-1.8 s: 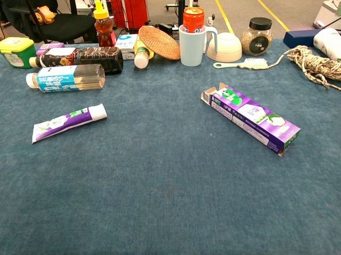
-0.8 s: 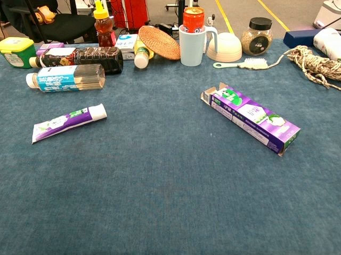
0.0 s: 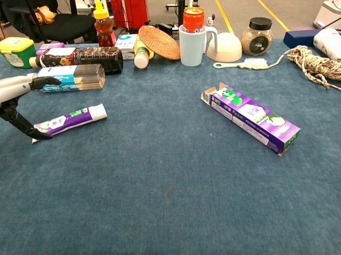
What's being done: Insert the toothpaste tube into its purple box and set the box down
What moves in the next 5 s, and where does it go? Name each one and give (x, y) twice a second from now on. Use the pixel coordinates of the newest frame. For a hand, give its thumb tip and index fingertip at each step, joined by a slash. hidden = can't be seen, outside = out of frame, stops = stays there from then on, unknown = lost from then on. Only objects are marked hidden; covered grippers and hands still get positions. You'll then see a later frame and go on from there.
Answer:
purple toothpaste tube: (70, 121) (70, 121) (70, 121) (70, 121) (68, 120) (62, 109) (52, 81) (40, 51) (34, 38) (25, 34) (14, 32)
purple toothpaste box: (251, 118) (251, 118) (251, 118) (251, 118) (251, 118) (251, 118) (251, 118) (251, 118) (251, 118) (252, 118) (256, 113)
left robot hand: (52, 137)/(60, 83) (66, 138)/(73, 95) (67, 136)/(72, 104) (69, 134)/(71, 110) (68, 131)/(69, 111) (61, 118)/(63, 100) (50, 90)/(53, 71) (39, 62)/(43, 40) (34, 50)/(37, 27) (26, 47)/(29, 23) (18, 45)/(18, 22)
right robot hand: outside outside outside outside outside outside outside (337, 134)/(302, 63) (297, 141)/(267, 71) (263, 143)/(239, 79) (284, 128)/(261, 72)

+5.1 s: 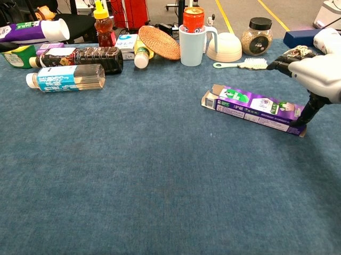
purple toothpaste tube: (14, 33) (13, 34) (4, 30) (1, 29) (9, 39) (44, 63) (68, 71) (83, 72) (88, 73) (92, 74) (95, 74)
purple toothpaste box: (258, 110) (259, 109) (259, 108) (253, 104) (239, 99) (212, 112) (196, 101) (186, 96) (182, 98) (176, 103) (174, 102)
left robot hand: (18, 46)/(18, 23) (17, 48)/(16, 24) (5, 44)/(4, 20) (0, 44)/(1, 18) (7, 52)/(13, 27) (41, 74)/(49, 53) (64, 81)/(73, 60) (79, 82)/(87, 62) (85, 84)/(93, 63) (90, 84)/(98, 65) (93, 84)/(102, 66)
right robot hand: (290, 124)/(267, 69) (297, 127)/(271, 78) (288, 126)/(273, 95) (282, 121)/(270, 92) (275, 117)/(258, 84) (252, 131)/(232, 95) (234, 120)/(218, 85) (223, 115)/(208, 80) (219, 118)/(204, 82) (215, 124)/(199, 87) (213, 123)/(198, 86)

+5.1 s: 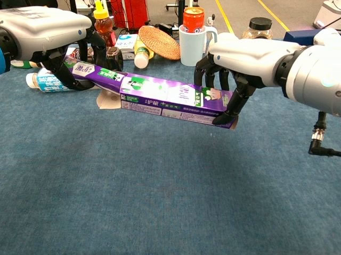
purple toothpaste tube: (95, 74) (102, 76) (105, 70) (109, 67) (122, 66) (132, 33) hidden hidden hidden hidden hidden
purple toothpaste box: (174, 101) (178, 97) (170, 95) (175, 92) (173, 89) (169, 60) (184, 24) (211, 8) (212, 45) (225, 92) (232, 106)
left robot hand: (94, 84)/(102, 66) (101, 87)/(108, 67) (105, 82)/(110, 62) (108, 79)/(113, 58) (108, 62)/(128, 5) outside outside outside outside outside outside
right robot hand: (213, 122)/(198, 86) (215, 118)/(202, 82) (207, 119)/(195, 81) (210, 118)/(198, 80) (208, 113)/(199, 77) (204, 95)/(199, 58) (211, 65)/(211, 28) (222, 27)/(228, 7) (243, 79)/(237, 43) (258, 113)/(244, 81) (264, 120)/(246, 92)

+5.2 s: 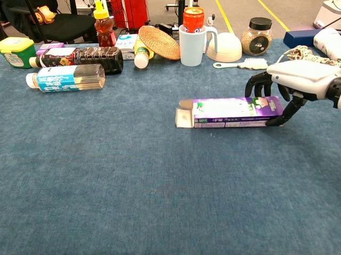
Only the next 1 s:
right robot hand: (266, 123)/(247, 96) (282, 118)/(250, 72) (328, 107)/(294, 43)

